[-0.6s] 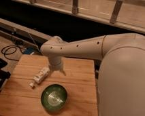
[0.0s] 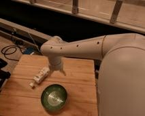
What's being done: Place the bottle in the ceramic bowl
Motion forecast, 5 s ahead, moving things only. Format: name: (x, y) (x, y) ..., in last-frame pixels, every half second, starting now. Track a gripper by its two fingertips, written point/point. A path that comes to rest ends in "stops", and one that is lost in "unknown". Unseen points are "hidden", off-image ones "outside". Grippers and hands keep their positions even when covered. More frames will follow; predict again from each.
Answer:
robot's right gripper: (51, 76)/(65, 75) (51, 76)/(65, 75) (51, 76)/(65, 75) (51, 76)/(65, 74) (45, 67)/(59, 67) (36, 62)/(50, 63) (39, 63)/(52, 64) (40, 66)/(53, 68) (38, 68)/(51, 69) (40, 69)/(52, 70) (39, 71)/(51, 73)

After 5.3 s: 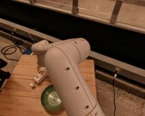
white labeled bottle: (40, 77) (40, 77) (39, 77) (39, 74) (39, 71) (42, 70) (52, 76) (58, 79) (57, 82) (57, 90) (58, 94)
robot's right gripper: (39, 72)/(51, 74) (36, 74)/(47, 75) (38, 75)/(44, 75) (42, 74)/(43, 74) (42, 68)/(43, 68) (45, 65)/(46, 65) (58, 71)/(59, 71) (58, 75)/(59, 75) (56, 77)/(57, 77) (58, 87)/(59, 86) (58, 89)/(62, 89)

